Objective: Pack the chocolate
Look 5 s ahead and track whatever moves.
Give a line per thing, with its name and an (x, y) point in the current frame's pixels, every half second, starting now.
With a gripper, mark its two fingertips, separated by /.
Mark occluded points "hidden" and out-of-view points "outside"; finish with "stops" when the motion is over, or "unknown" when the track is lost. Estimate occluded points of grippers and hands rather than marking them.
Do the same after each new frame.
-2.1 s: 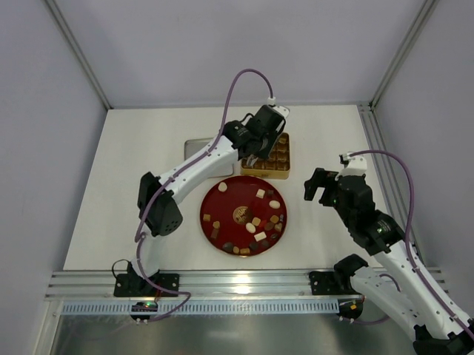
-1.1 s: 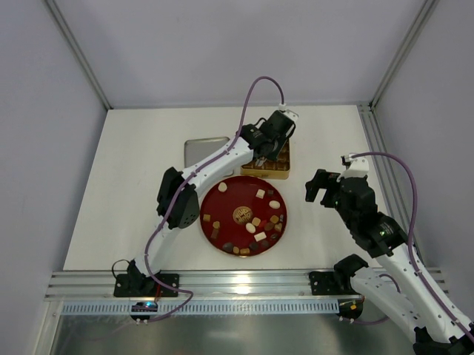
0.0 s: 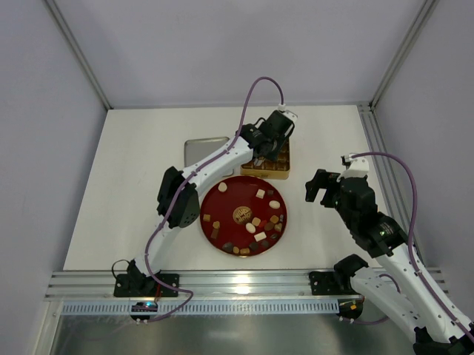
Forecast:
metal tongs: (270, 151) (267, 148) (241, 154) (200, 206) (192, 229) (195, 236) (195, 238) (196, 240) (197, 240) (202, 230) (222, 201)
brown rectangular chocolate: (215, 233) (215, 233) (215, 233) (215, 233) (215, 233) (215, 233) (215, 233) (215, 233) (215, 232) (220, 223) hidden
robot's left gripper: (266, 150)/(272, 154) (266, 146)/(272, 150) (235, 158)/(242, 161) (195, 210)/(203, 213) (189, 235)/(197, 237) (191, 240)/(198, 242) (190, 242)/(198, 245) (191, 244)/(199, 247) (194, 243)/(200, 245) (197, 235)/(203, 237) (214, 208)/(220, 210)

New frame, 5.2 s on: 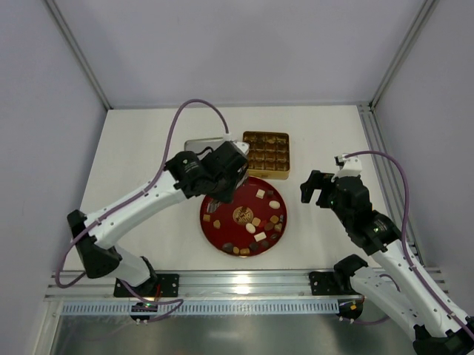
metal tongs: (228, 192) (246, 149) (248, 150) (248, 151) (248, 151) (248, 151) (248, 152) (248, 151) (247, 150) (238, 149) (212, 181)
robot's left gripper: (225, 194)/(230, 196) (242, 154)/(247, 156) (241, 152)/(246, 154) (240, 154)/(245, 155) (239, 154)/(244, 156) (239, 155)/(244, 157) (238, 156)/(244, 158) (237, 155)/(245, 159) (237, 153)/(245, 157) (232, 149)/(241, 152) (202, 187)/(211, 190)

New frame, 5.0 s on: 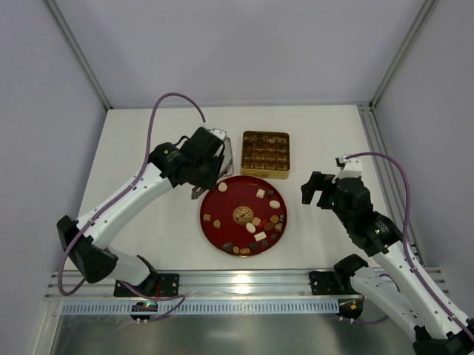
metal tongs: (213, 178) (206, 203) (200, 229) (200, 233) (200, 234) (201, 232) (204, 226) (213, 216) (230, 191) (243, 157) (247, 150)
caramel-coloured chocolate: (216, 224) (216, 224) (216, 224) (216, 223) (216, 223) (218, 220) (222, 214) (231, 204) (244, 192) hidden hidden
robot's left gripper: (205, 182)/(214, 185) (191, 219)/(200, 222) (194, 231)/(203, 234) (195, 234)/(203, 238) (195, 236)/(203, 240) (198, 233)/(203, 236) (201, 227)/(206, 229) (206, 223)/(212, 225) (227, 199)/(232, 201) (241, 160)/(247, 162) (245, 155)/(250, 157)

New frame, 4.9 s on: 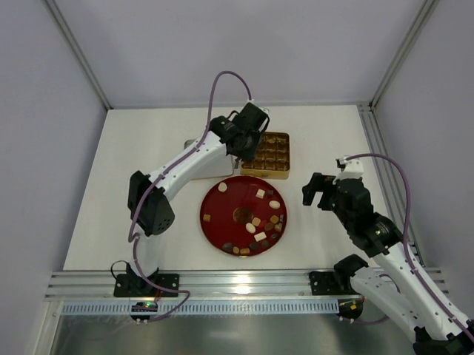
metal tongs: (247, 150) (247, 151) (247, 151) (247, 151) (247, 151) (247, 151) (245, 150) (226, 148) (173, 145) (150, 149) (150, 161)
robot's left gripper: (245, 155)/(250, 157) (245, 154)/(250, 156) (245, 155)/(250, 156) (245, 154)/(251, 157) (244, 154)/(251, 157) (244, 154)/(251, 157) (244, 153)/(252, 156) (225, 152)/(233, 154) (170, 152)/(178, 152) (147, 160)/(155, 158) (145, 168)/(157, 165)

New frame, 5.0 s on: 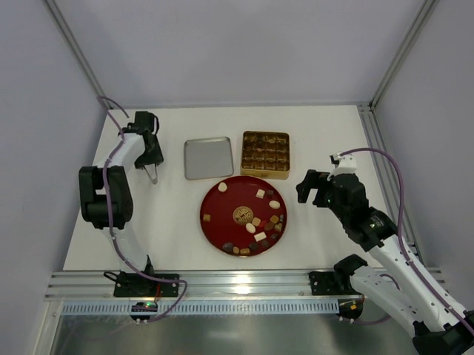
metal tongs: (150, 160) (151, 168) stops
robot's left gripper: (145, 168)/(157, 165) (146, 174)/(161, 169) (143, 176)/(160, 170) (139, 168)/(157, 162) (167, 152)/(182, 148) (179, 162)/(190, 159) (182, 160)/(187, 159) (186, 158)/(186, 158) (184, 157)/(184, 157) (180, 158)/(180, 158) (176, 158)/(176, 158)
robot's right gripper: (298, 186)/(323, 187) (298, 186)/(323, 187) (299, 186)/(324, 187) (298, 186)/(324, 187) (290, 169)/(315, 170) (272, 161)/(297, 161) (259, 159)/(282, 158) (245, 152)/(265, 151) (229, 148)/(248, 147) (215, 145)/(233, 143) (213, 153)/(231, 151)

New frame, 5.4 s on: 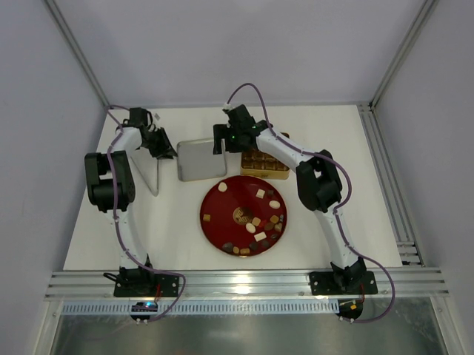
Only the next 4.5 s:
robot's left gripper: (174, 157)/(177, 155) (177, 157)/(180, 156) (177, 161)/(180, 160) (179, 161)/(181, 160) (183, 160)/(183, 160) (178, 160)/(178, 160) stops
robot's right gripper: (214, 153)/(232, 151) (214, 155)/(232, 153) (214, 157)/(232, 155) (214, 158)/(231, 157) (213, 157)/(230, 156) (213, 154)/(231, 153) (214, 156)/(230, 155) (212, 156)/(228, 155) (213, 156)/(225, 156) (219, 156)/(222, 156)

